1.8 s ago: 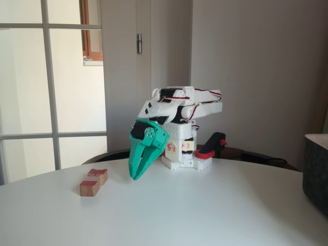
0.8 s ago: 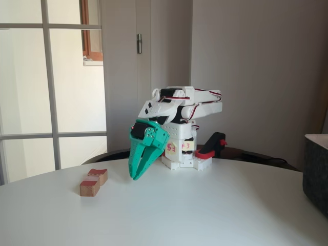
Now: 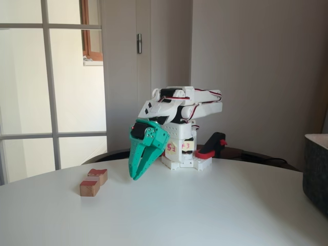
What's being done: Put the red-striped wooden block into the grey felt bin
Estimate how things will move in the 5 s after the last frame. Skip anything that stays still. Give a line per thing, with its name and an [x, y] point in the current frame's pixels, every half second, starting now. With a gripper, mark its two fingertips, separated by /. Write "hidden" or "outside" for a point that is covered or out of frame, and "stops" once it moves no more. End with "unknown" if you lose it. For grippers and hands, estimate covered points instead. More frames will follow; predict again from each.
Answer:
green robot gripper: [132, 177]/[135, 179] [129, 175]/[132, 178] [118, 147]/[121, 151] [99, 112]/[109, 120] [91, 132]/[116, 141] [86, 156]/[118, 160] [66, 164]/[99, 167] [62, 164]/[92, 167] [72, 169]/[102, 170] [81, 174]/[111, 173] [78, 179]/[110, 177]

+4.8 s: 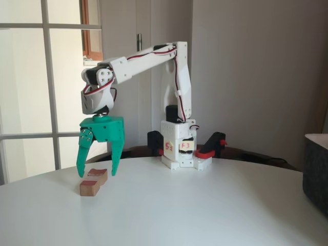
red-striped wooden block: [94, 182] [94, 182] [93, 182] [92, 182] [89, 182] [84, 180] [83, 165] [92, 136] [101, 106] [174, 75] [287, 52]
green robot gripper: [81, 177]/[113, 175] [73, 181]/[106, 180] [72, 189]/[104, 189] [77, 194]/[101, 193] [78, 194]/[97, 194] [73, 192]/[91, 191] [71, 172]/[91, 174] [83, 135]/[105, 142] [95, 97]/[118, 110] [184, 54]/[205, 73] [311, 27]/[311, 45]

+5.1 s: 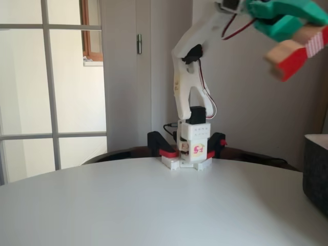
green robot gripper: [327, 23]/[324, 41] outside outside outside [232, 73]/[235, 75] [117, 101]/[123, 106] [125, 150]/[129, 153] [127, 172]/[131, 175] stops

